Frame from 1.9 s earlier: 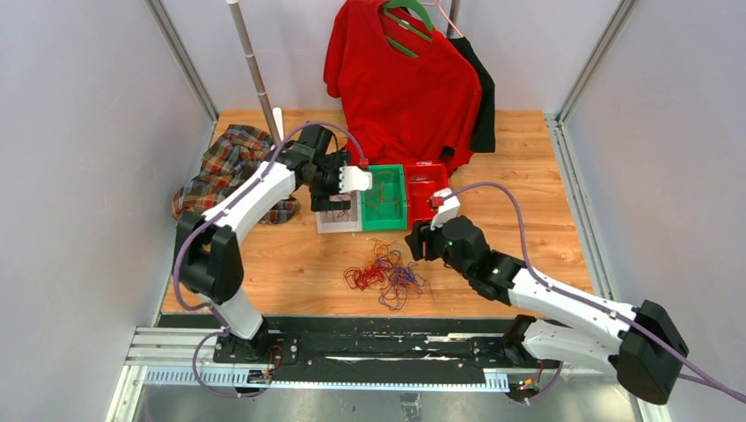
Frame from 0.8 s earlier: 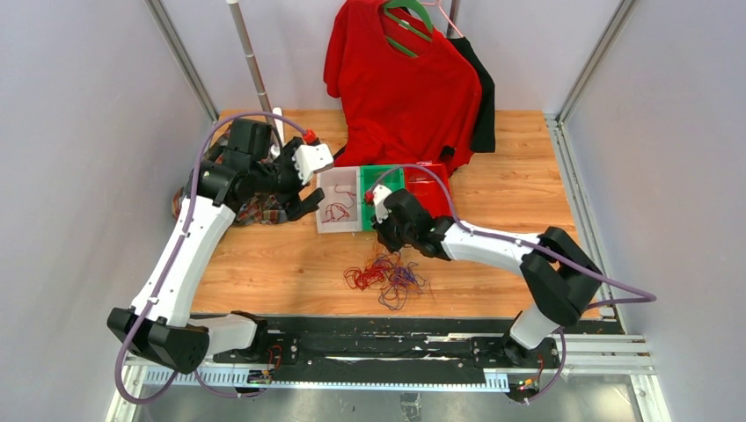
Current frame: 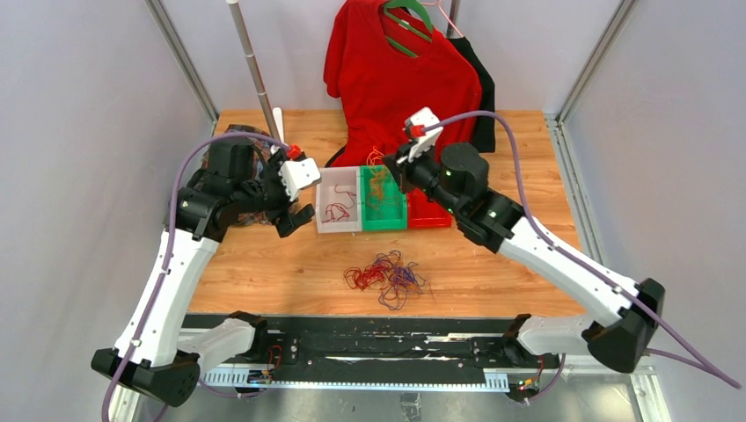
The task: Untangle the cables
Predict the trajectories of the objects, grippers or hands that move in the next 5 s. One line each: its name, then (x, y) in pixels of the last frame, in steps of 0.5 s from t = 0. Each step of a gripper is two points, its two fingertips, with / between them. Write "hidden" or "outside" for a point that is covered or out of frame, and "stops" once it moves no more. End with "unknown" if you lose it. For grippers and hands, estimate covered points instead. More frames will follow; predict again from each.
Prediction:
red and purple cable tangle: (388, 277) (388, 277) (388, 277) (388, 277) (383, 275) (376, 271) (371, 271) (367, 273) stops
short orange cable: (377, 175) (383, 191) stops
long orange cable: (385, 274) (385, 274) (385, 274) (385, 274) (379, 272) (373, 270) (368, 270) (364, 271) (362, 272) (360, 271) (358, 266)
robot's left gripper: (296, 183)/(312, 218) (291, 187)/(308, 221) (298, 197)/(314, 230) (305, 207)/(318, 240) (305, 207)/(317, 240) (328, 216)/(334, 249) (356, 233)/(353, 252) (361, 240)/(359, 249) (359, 245)/(359, 245) (354, 236)/(354, 236) (352, 224)/(352, 224)
robot's right gripper: (384, 158)/(385, 157) (387, 166)/(389, 164) (386, 189)/(408, 176) (384, 254)/(401, 239) (390, 250)/(391, 250) (379, 236)/(380, 236) (364, 245)/(364, 244) (359, 251)/(360, 250) (358, 250)/(358, 249) (364, 252)/(379, 236) (350, 234)/(370, 217)

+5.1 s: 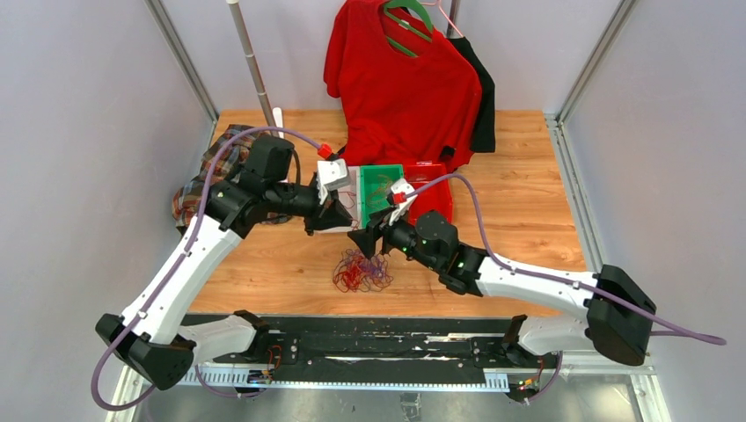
red and purple cable tangle: (361, 270) (349, 265) (365, 263) (374, 268) (366, 265) (365, 269) (363, 266) (386, 263) (429, 256) (446, 253) (449, 252)
long orange cable: (358, 266) (349, 242) (350, 197) (326, 133) (319, 123) (318, 125) (285, 126) (241, 127) (229, 110) (248, 112) (265, 122)
robot's left gripper: (352, 222)/(352, 222) (345, 183)/(345, 183) (329, 137)/(329, 137) (275, 37)/(275, 37) (258, 5)/(258, 5) (263, 9)/(263, 9) outside outside outside outside outside
robot's right gripper: (348, 232)/(368, 215) (352, 246)/(368, 234) (375, 265)/(389, 257) (387, 270)/(403, 262) (375, 249)/(397, 234) (340, 243)/(360, 221) (344, 257)/(361, 241) (388, 271)/(394, 267) (434, 253)/(436, 253) (467, 255)/(469, 256) (468, 249)/(474, 251)

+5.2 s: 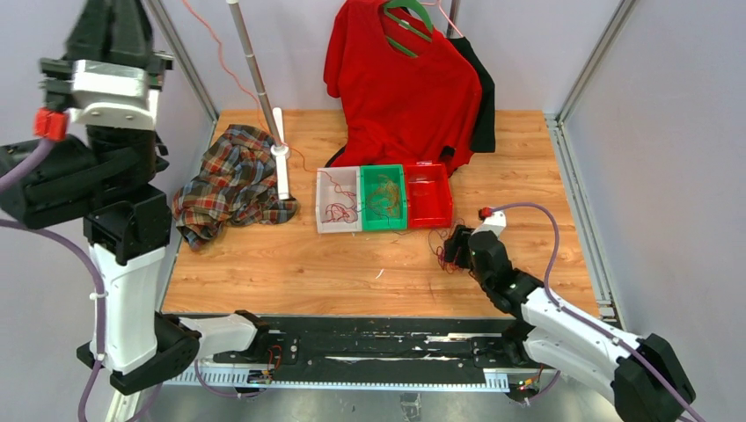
red and purple cable tangle: (450, 252) (417, 258) (399, 257) (395, 255) (396, 255) (395, 258) (410, 254) (413, 259) stops
long orange cable: (273, 126) (277, 133) (269, 140) (266, 138) (258, 130) (252, 123) (163, 113) (227, 69) (299, 54) (336, 67) (353, 97)
robot's left gripper: outside outside outside outside outside outside outside outside (277, 8)/(277, 8) (339, 4)/(339, 4) outside
robot's right gripper: (447, 241)/(466, 243) (400, 238)/(417, 222) (369, 246)/(378, 227) (355, 250)/(363, 228) (343, 244)/(346, 237) (363, 243)/(364, 243) (408, 257)/(409, 257) (404, 252)/(415, 245) (405, 230)/(424, 221) (413, 220)/(430, 215) (417, 218)/(433, 213)

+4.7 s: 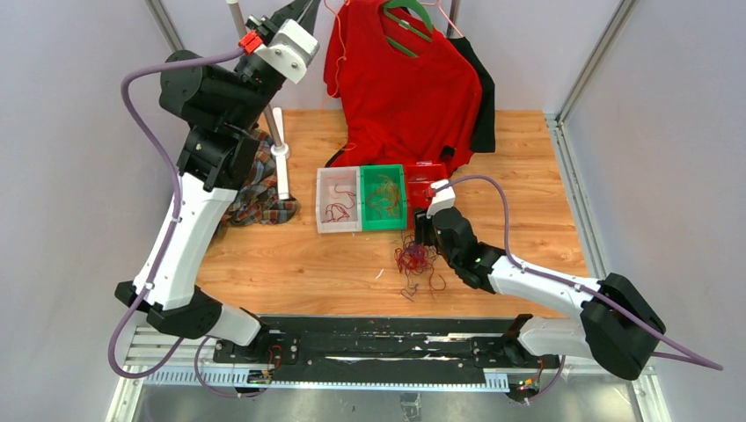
long orange cable: (340, 76) (362, 114) (360, 103) (364, 100) (351, 97) (322, 99) (283, 106) (225, 82) (291, 77) (346, 92) (385, 103)
robot's left gripper: outside outside outside outside outside outside outside outside outside outside (403, 1)/(403, 1)
robot's right gripper: (414, 220)/(430, 214) (421, 214)/(437, 210) (424, 215)/(441, 211) (425, 215)/(441, 212) (369, 222)/(383, 210) (325, 214)/(336, 203) (335, 210)/(337, 209) (333, 213)/(339, 208) (336, 206)/(356, 191) (364, 194)/(388, 181) (388, 187)/(412, 178)

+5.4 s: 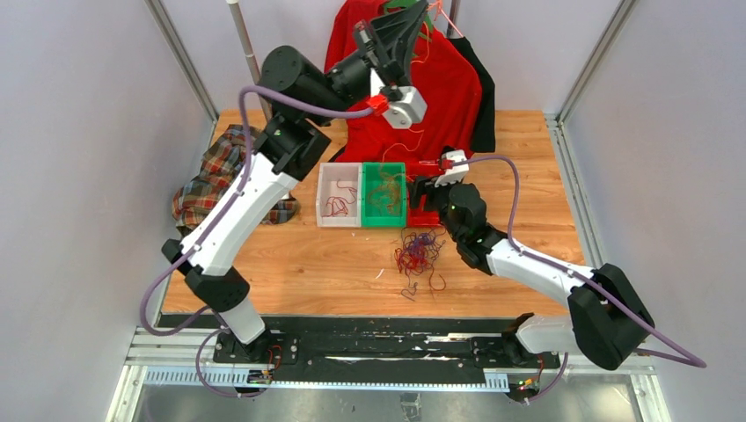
long orange cable: (414, 111) (412, 118) (409, 119) (406, 117) (399, 114) (367, 101) (362, 91) (386, 92) (384, 99) (394, 109) (393, 118)
robot's left gripper: (427, 5)/(427, 5) (430, 17)/(430, 17) (415, 57)/(415, 57) outside outside outside outside outside outside outside (400, 1)/(400, 1)
robot's right gripper: (409, 182)/(434, 176) (414, 186)/(438, 181) (420, 192)/(444, 187) (421, 193)/(444, 190) (421, 194)/(444, 190) (415, 197)/(438, 191) (391, 198)/(412, 188) (386, 191)/(405, 182) (391, 191)/(411, 183) stops

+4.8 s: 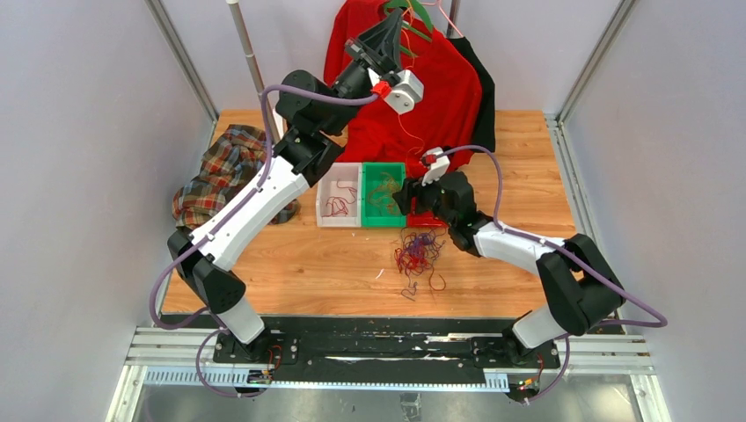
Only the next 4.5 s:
long orange cable: (409, 111) (386, 119) (392, 125) (395, 150) (386, 188) (385, 194) (385, 196) (385, 198) hidden hidden
robot's left gripper: (401, 12)/(401, 12) outside (409, 15)/(409, 15) (408, 64)/(408, 64) (393, 118)/(393, 118) (402, 131)/(402, 131) (392, 172)/(392, 172) (387, 194)/(387, 196) (385, 178)/(390, 210) (384, 240)/(394, 262)
robot's right gripper: (394, 194)/(413, 187) (396, 195)/(414, 188) (396, 197)/(415, 190) (405, 199)/(424, 193) (427, 200)/(446, 197) (431, 200)/(450, 197) (440, 198)/(459, 197) (443, 206)/(463, 204) (438, 226)/(458, 225) (436, 239)/(453, 238)

